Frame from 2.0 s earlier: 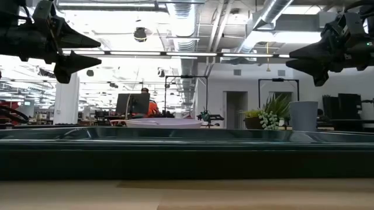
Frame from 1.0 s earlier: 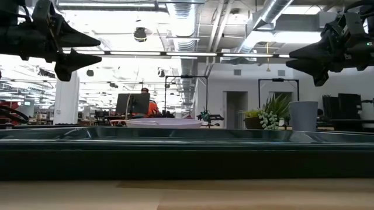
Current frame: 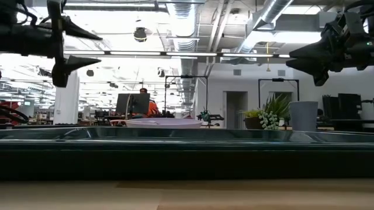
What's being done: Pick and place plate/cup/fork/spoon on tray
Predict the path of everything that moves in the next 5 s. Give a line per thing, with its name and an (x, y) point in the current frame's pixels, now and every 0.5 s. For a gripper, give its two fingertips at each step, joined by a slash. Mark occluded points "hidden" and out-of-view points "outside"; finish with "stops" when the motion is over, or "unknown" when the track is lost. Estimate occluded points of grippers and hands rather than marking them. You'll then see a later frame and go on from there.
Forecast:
spoon with brown handle: (136, 122) (136, 122) (136, 122) (136, 122) (136, 122) (136, 122) (136, 122) (135, 122) (142, 120) (177, 63) hidden
robot's left gripper: (101, 60)/(102, 40) (108, 14)/outside (141, 35)/(152, 25) (158, 67)/(167, 61) (153, 104)/(161, 104) (140, 116)/(147, 118) (135, 121)/(141, 124) (136, 122)/(137, 122) (140, 122)/(141, 122) (188, 56)/(188, 56) outside
robot's right gripper: (288, 56)/(286, 66) (287, 48)/(285, 61) (286, 46)/(285, 60) (287, 41)/(286, 55) (287, 42)/(286, 55) (286, 44)/(286, 56) (286, 47)/(286, 58) (286, 47)/(286, 58) (286, 47)/(286, 59) (286, 45)/(286, 57) (278, 35)/(278, 48)

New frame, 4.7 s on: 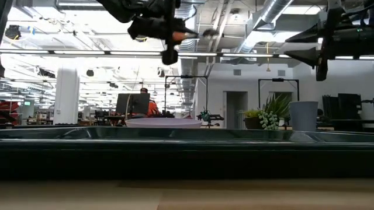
spoon with brown handle: (195, 35) hidden hidden hidden hidden (208, 27) (158, 49) (107, 70) (75, 96) (67, 118) (60, 121)
robot's left gripper: (199, 33)/(199, 33) outside outside outside outside (213, 34)/(213, 34) (176, 54)/(176, 54) (108, 76)/(108, 76) (86, 102)/(86, 102) (79, 123)/(79, 123) (72, 129)/(72, 129)
robot's right gripper: (284, 41)/(284, 53) (272, 20)/(272, 33) outside/(241, 3) outside outside (251, 3)/(251, 23) (261, 2)/(260, 22) stops

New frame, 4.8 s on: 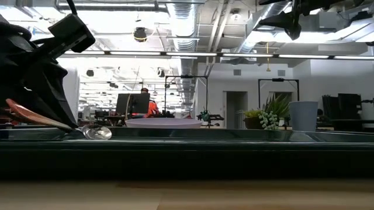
spoon with brown handle: (60, 122) (60, 120) (76, 128) (89, 135) stops
lavender plate: (164, 124) (164, 124) (164, 124) (164, 124) (164, 124) (164, 124) (164, 124) (164, 124) (162, 124) (158, 124) (157, 127)
robot's left gripper: (74, 128)/(74, 128) (74, 128)/(74, 128) (68, 137)/(89, 121) (61, 102)/(88, 82) (135, 52)/(141, 43) (161, 81)/(168, 72) (174, 107)/(179, 106) (169, 126)/(173, 127) (164, 129)/(166, 130) (163, 127)/(163, 127) (159, 94)/(159, 94)
robot's right gripper: (261, 4)/(261, 24) (261, 4)/(261, 24) (261, 4)/(261, 24) (261, 5)/(261, 24) (261, 5)/(261, 24) (256, 11)/(258, 30) (253, 17)/(255, 35) stops

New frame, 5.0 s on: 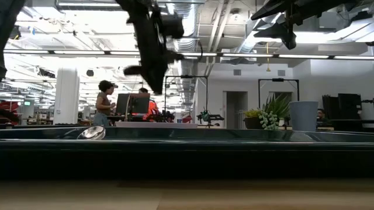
fork with brown handle: (154, 96) (144, 57) (120, 82) (116, 108) (103, 124) (109, 128) (115, 131) (119, 133) (121, 135) (125, 138) (126, 138)
robot's left gripper: (159, 94)/(159, 94) (152, 60)/(152, 60) (138, 88)/(138, 88) (129, 109)/(129, 109) (119, 121)/(119, 121) (122, 121)/(122, 121) (125, 130)/(125, 130) (127, 131)/(128, 131) (120, 139)/(121, 139) (119, 140)/(122, 140) (113, 142)/(129, 140)

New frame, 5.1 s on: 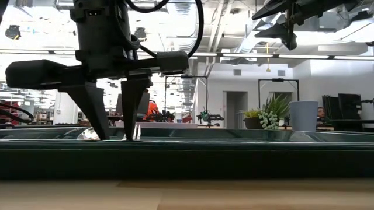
lavender plate: (157, 127) (157, 127) (157, 127) (157, 127) (162, 124) (168, 121) (174, 118) (219, 80) (272, 91) (285, 129) (288, 125)
robot's left gripper: (110, 141)/(127, 139) (131, 94)/(148, 90) (129, 63)/(137, 63) (131, 100)/(137, 101) (129, 122)/(135, 123) (131, 129)/(132, 130) (143, 109)/(143, 109) (167, 78)/(167, 78) (202, 97)/(202, 97) (203, 127)/(203, 127) (200, 129)/(200, 129)
robot's right gripper: (253, 19)/(256, 37) (253, 18)/(255, 37) (252, 23)/(255, 39) (252, 23)/(255, 40) (251, 27)/(256, 42) (251, 28)/(256, 43) (255, 22)/(259, 38) (266, 9)/(269, 26) stops

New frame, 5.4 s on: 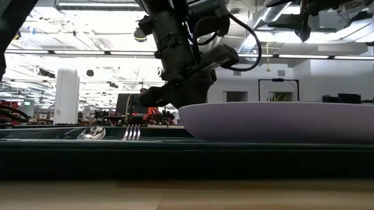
lavender plate: (289, 122) (288, 126) (287, 130) stops
blue-gray cup: hidden hidden (303, 117) (302, 116) (300, 116) (299, 115) (297, 109) (295, 103) (290, 104) (285, 106) (280, 107)
robot's left gripper: (199, 129)/(201, 129) (195, 131)/(211, 125) (196, 117)/(214, 108) (194, 102)/(209, 94) (193, 103)/(206, 95) (193, 103)/(205, 96) stops
robot's right gripper: (268, 7)/(269, 26) (268, 8)/(269, 27) (283, 70)/(297, 78) (297, 87)/(314, 90) (298, 101)/(316, 102) (297, 105)/(312, 105) (299, 109)/(301, 109) (304, 92)/(304, 92) (286, 79)/(286, 79) (283, 87)/(284, 88) (283, 96)/(284, 97)

